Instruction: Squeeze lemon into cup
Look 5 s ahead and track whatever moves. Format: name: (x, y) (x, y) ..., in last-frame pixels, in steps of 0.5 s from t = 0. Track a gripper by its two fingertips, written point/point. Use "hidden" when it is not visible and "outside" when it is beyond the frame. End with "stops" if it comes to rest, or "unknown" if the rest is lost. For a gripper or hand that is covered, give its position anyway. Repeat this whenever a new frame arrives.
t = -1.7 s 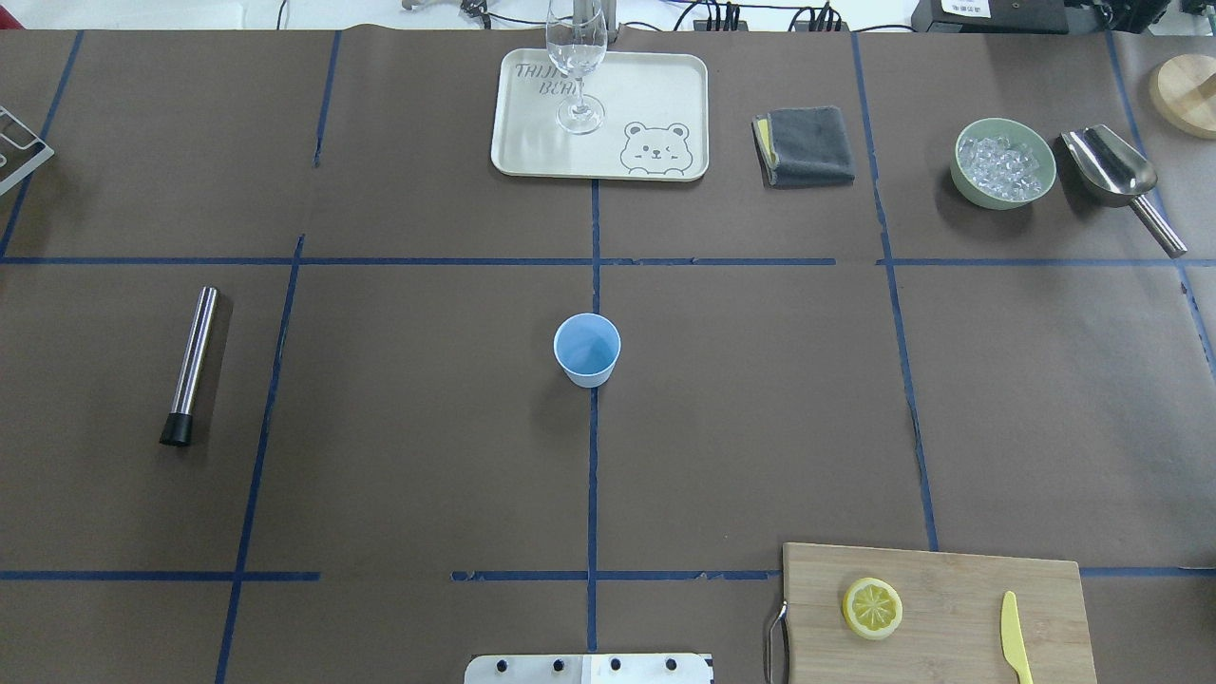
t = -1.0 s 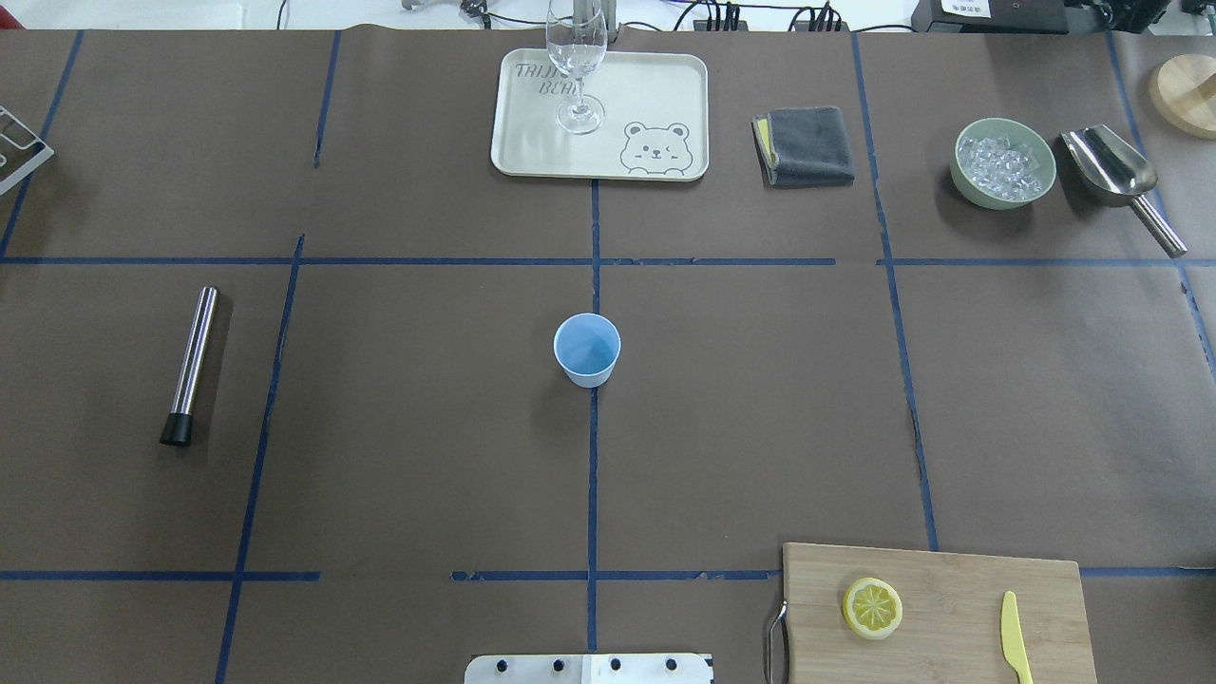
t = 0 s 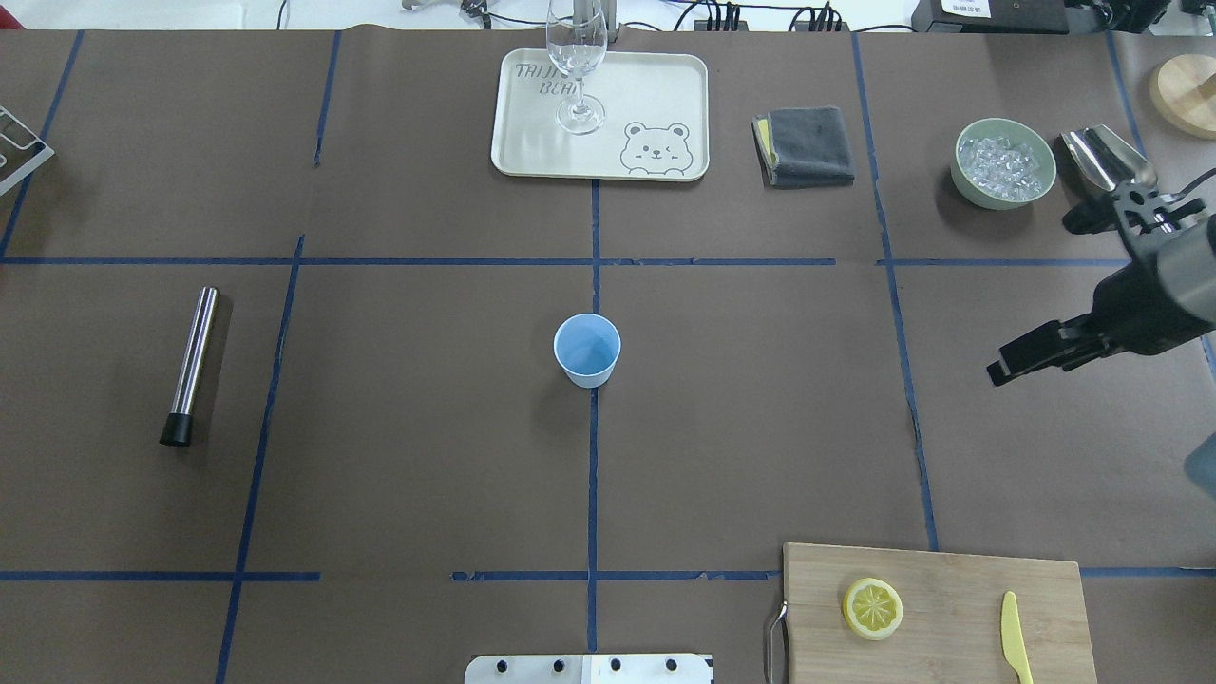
lemon slice: (872, 606) (872, 606) (872, 606) (872, 606) (872, 606) (872, 606) (872, 604) (873, 593) (876, 571) (861, 537) (772, 464)
lemon slice: (872, 608) (872, 608) (872, 608) (872, 608) (872, 608) (872, 608) (871, 606) (864, 599) (848, 586) (847, 585) hidden
robot's right gripper: (992, 381)/(1056, 367) (881, 525)/(952, 503) (866, 613)/(943, 597) (840, 625)/(916, 614) (837, 618)/(912, 608) (842, 615)/(909, 606) (848, 612)/(899, 606) (849, 600)/(893, 595) (860, 581)/(878, 580) (845, 549)/(866, 548) (747, 467)/(768, 468)

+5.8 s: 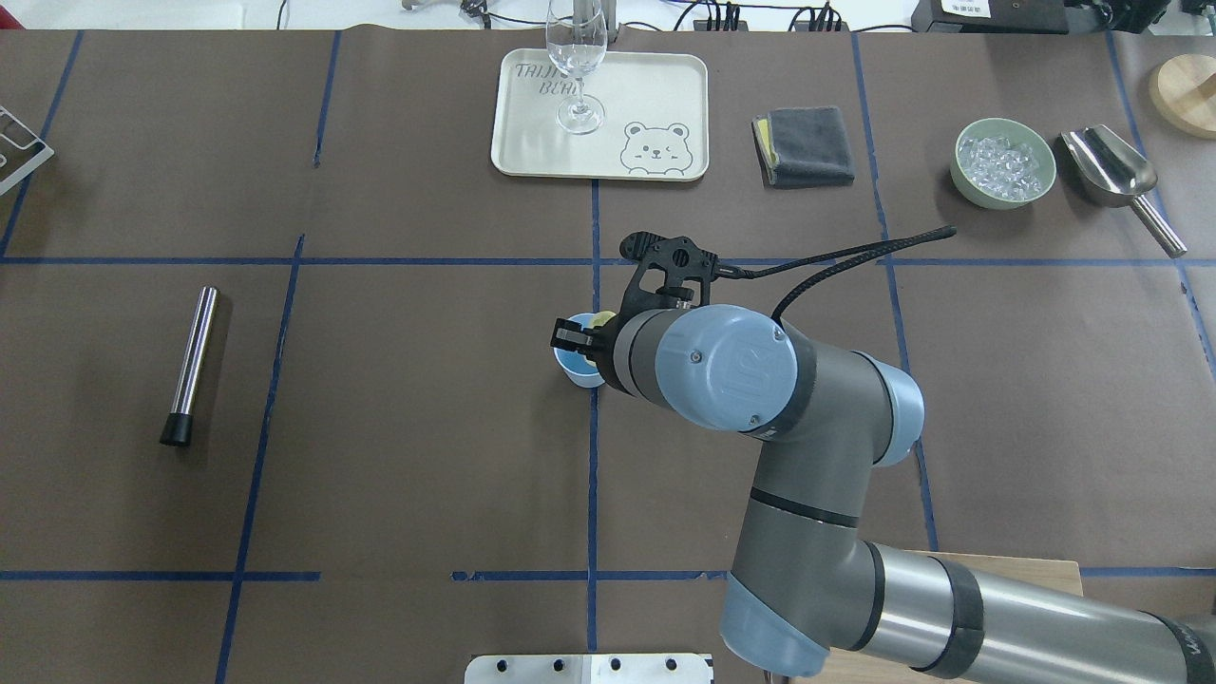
lemon slice: (606, 332) (587, 327) (584, 330) (591, 352) stops
steel muddler with black tip: (190, 367) (190, 367) (190, 367) (190, 367) (190, 367) (190, 367) (190, 367) (190, 367) (189, 367) (199, 358) (313, 313)
robot's left gripper: outside outside outside outside outside/(33, 262) (116, 295)/(180, 294) (174, 316)/(237, 318) (176, 325)/(228, 328) (183, 327)/(223, 329) (208, 320)/(228, 321) (310, 262)/(331, 265)
robot's right gripper: (582, 343)/(611, 351) (569, 334)/(601, 343) (559, 331)/(606, 343) (552, 327)/(615, 344) (660, 301)/(730, 327) (848, 300)/(921, 319) (903, 309)/(977, 322) stops

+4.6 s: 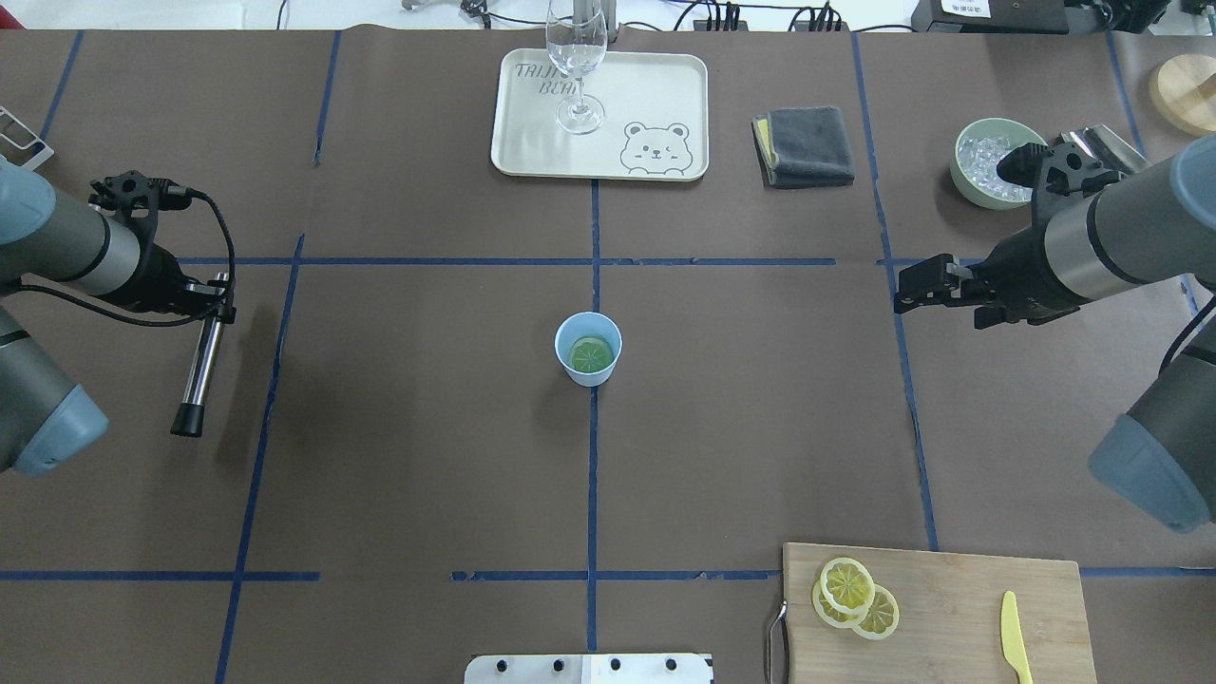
steel muddler with black tip: (203, 355) (332, 306) (450, 275) (537, 246) (576, 247) (566, 264) (580, 273) (583, 288) (585, 298) (590, 260) (595, 219)
robot's left gripper: (214, 315)/(234, 316) (337, 255)/(357, 258) (479, 227)/(501, 234) (543, 194)/(567, 201) (568, 197)/(592, 202) (556, 217)/(581, 222) (570, 228)/(594, 232) (576, 245)/(599, 250) (577, 255)/(600, 261) (587, 251)/(611, 256) (583, 167)/(610, 171)
robot's right gripper: (898, 307)/(972, 321) (897, 305)/(970, 319) (900, 303)/(974, 317) (904, 298)/(978, 313) (909, 293)/(983, 308) (954, 284)/(1029, 297) (985, 285)/(1060, 293) stops

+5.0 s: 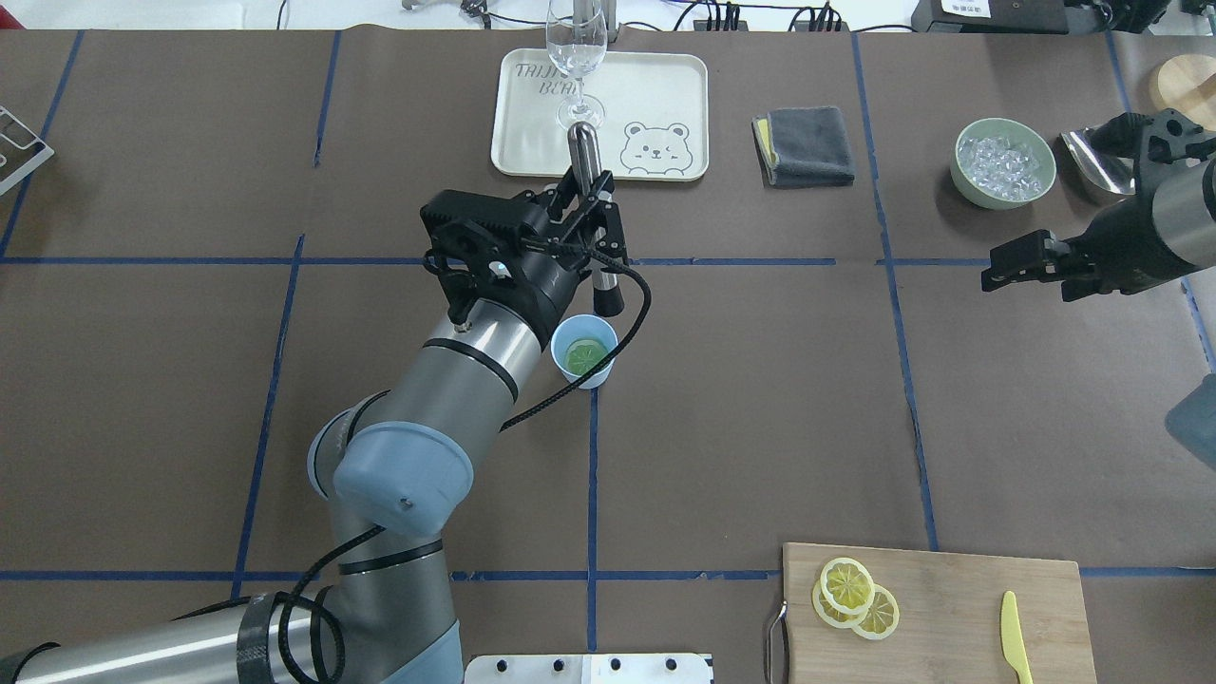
steel muddler with black tip: (595, 220) (561, 195) (386, 257) (224, 322) (169, 350) (138, 355) (121, 355) stops
robot's left gripper: (583, 170)/(610, 174) (574, 136)/(598, 143) (412, 182)/(432, 187) (242, 276)/(260, 281) (186, 306)/(206, 311) (152, 313)/(172, 317) (129, 314)/(150, 316) (126, 317)/(147, 319) (118, 317)/(152, 321) (95, 296)/(157, 304) outside/(45, 209)
robot's right gripper: (985, 285)/(1060, 294) (989, 286)/(1064, 295) (989, 287)/(1064, 296) (990, 288)/(1065, 297) (991, 289)/(1066, 298) (991, 288)/(1066, 298) (990, 286)/(1065, 296) (989, 284)/(1064, 294) (989, 284)/(1064, 294) (989, 283)/(1064, 293) (1062, 246)/(1136, 255)

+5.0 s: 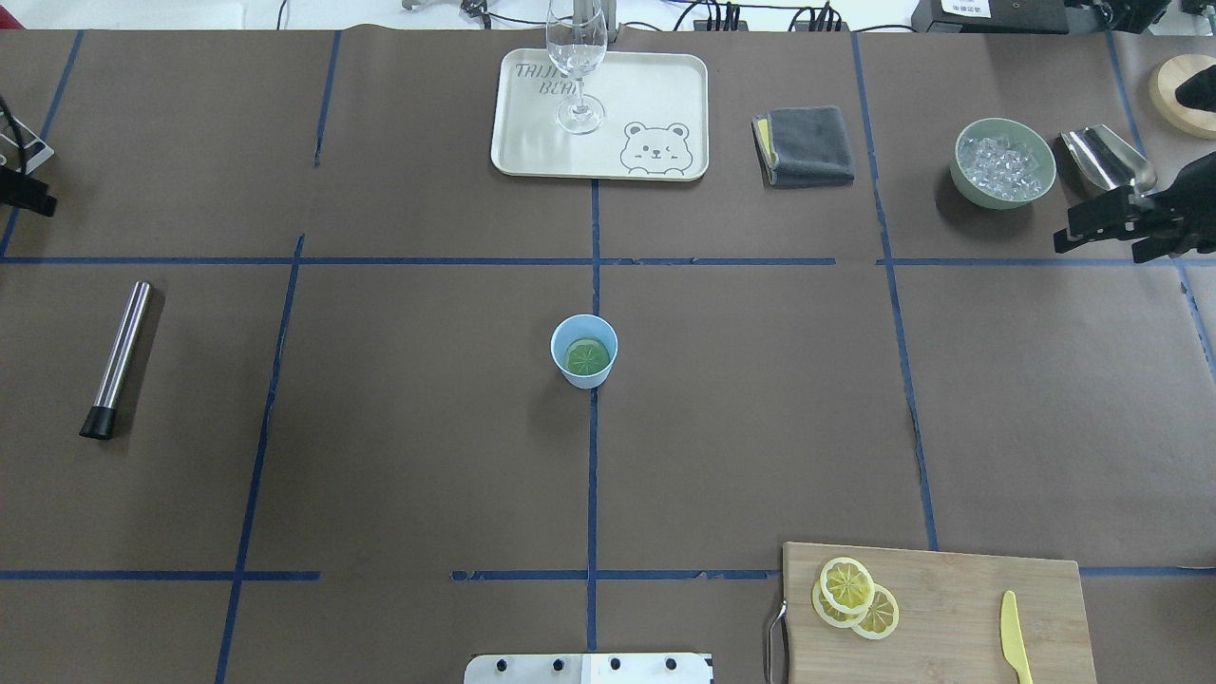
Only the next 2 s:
robot's left gripper: outside/(50, 210) outside outside outside outside
robot's right gripper: (1059, 247)/(1133, 256) outside outside outside outside

